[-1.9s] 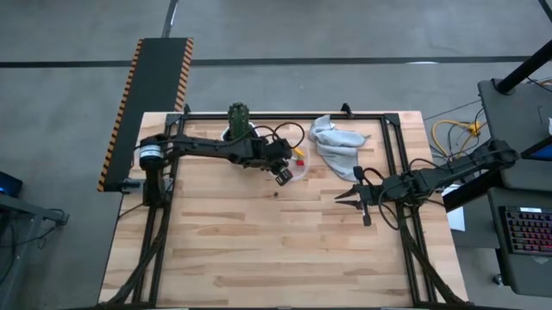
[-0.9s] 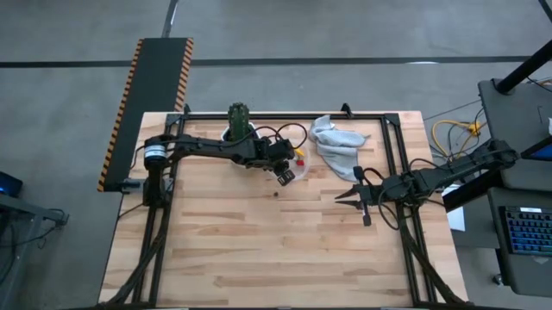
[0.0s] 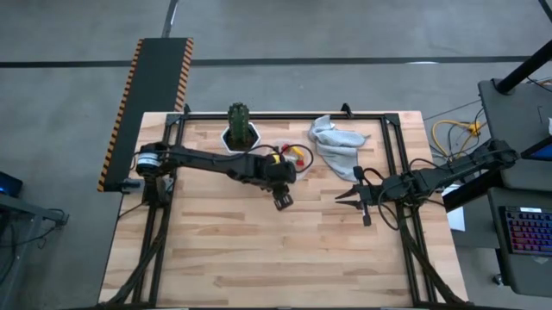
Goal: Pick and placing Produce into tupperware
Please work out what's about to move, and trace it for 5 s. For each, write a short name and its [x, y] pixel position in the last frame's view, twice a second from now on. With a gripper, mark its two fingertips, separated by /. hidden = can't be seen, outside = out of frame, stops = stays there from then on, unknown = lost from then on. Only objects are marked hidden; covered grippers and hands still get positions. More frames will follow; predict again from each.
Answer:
robot's left gripper: [285, 182]/[287, 187] [280, 185]/[282, 190] [276, 188]/[279, 192] [277, 189]/[283, 196] [276, 191]/[282, 199] [276, 190]/[282, 197] [276, 189]/[281, 195] [278, 191]/[278, 191] stops

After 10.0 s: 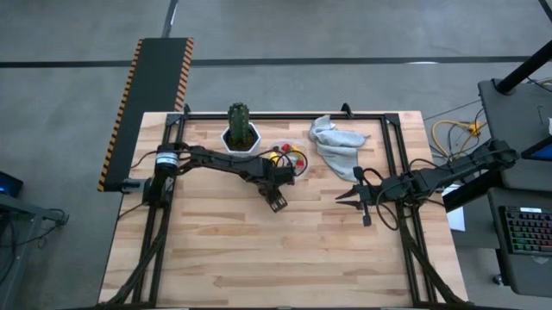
robot's left gripper: [273, 192]/[276, 197] [272, 191]/[276, 198] [273, 191]/[277, 197] [272, 195]/[272, 196] [271, 196]/[271, 197] [273, 194]/[273, 195] [272, 194]/[273, 195] [276, 192]/[276, 192] [276, 188]/[276, 188] [272, 177]/[273, 180] [235, 153]/[237, 157]
robot's right gripper: [336, 201]/[335, 200] [336, 201]/[335, 200] [336, 201]/[335, 200] [336, 201]/[335, 200] [336, 201]/[335, 200] [336, 201]/[335, 200] [336, 201]/[335, 200] [336, 201]/[335, 200] [336, 201]/[335, 200] [333, 199]/[333, 197] [302, 192]/[303, 182]

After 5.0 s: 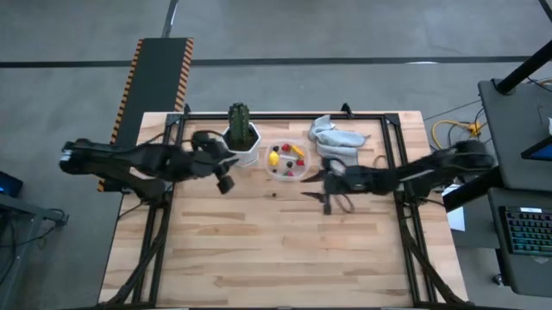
robot's left gripper: [235, 153]/[237, 157] [223, 155]/[225, 159] [221, 155]/[223, 159] [221, 156]/[223, 160] [221, 158]/[223, 162] [221, 159]/[223, 162] [221, 161]/[223, 165] stops
robot's right gripper: [302, 192]/[303, 182] [276, 201]/[275, 191] [272, 200]/[271, 190] [274, 196]/[273, 187] [277, 200]/[275, 190] [275, 201]/[273, 191] [274, 201]/[272, 191] [275, 200]/[274, 192] stops

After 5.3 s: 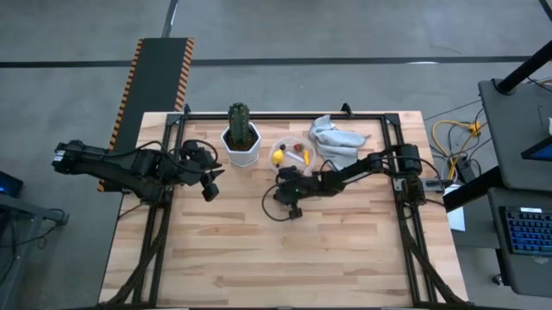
robot's left gripper: [221, 165]/[223, 168] [221, 165]/[223, 168] [221, 166]/[223, 170] [221, 166]/[223, 170] [224, 162]/[226, 166] [209, 171]/[209, 176] [210, 184]/[210, 189] [206, 161]/[207, 165] [217, 170]/[217, 174] [219, 168]/[220, 172] [208, 169]/[208, 173]
robot's right gripper: [275, 197]/[275, 195] [274, 194]/[274, 192] [279, 168]/[279, 167] [290, 158]/[290, 156] [285, 161]/[286, 150] [343, 170]/[343, 155] [362, 182]/[361, 169] [363, 164]/[365, 151] [355, 164]/[357, 152] [347, 162]/[348, 151] [355, 169]/[355, 158]

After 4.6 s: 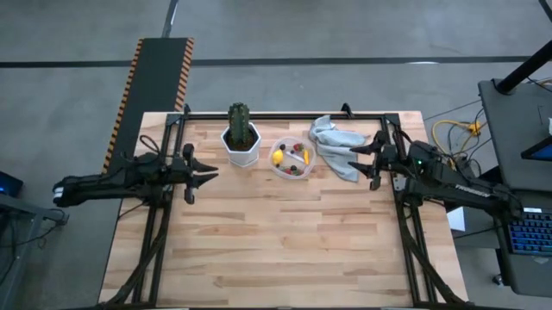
robot's left gripper: [217, 169]/[218, 173] [208, 169]/[208, 173] [208, 170]/[208, 174] [209, 173]/[208, 176] [209, 175]/[209, 175] [209, 175]/[209, 175] [210, 176]/[210, 176] [218, 177]/[218, 177] [217, 176]/[217, 176] [218, 178]/[218, 178] [218, 181]/[218, 181]
robot's right gripper: [347, 162]/[349, 150] [355, 171]/[354, 160] [354, 183]/[353, 171] [353, 185]/[352, 175] [351, 180]/[351, 180] [347, 183]/[347, 183] [352, 176]/[352, 176] [353, 174]/[353, 174] [350, 178]/[350, 178] stops

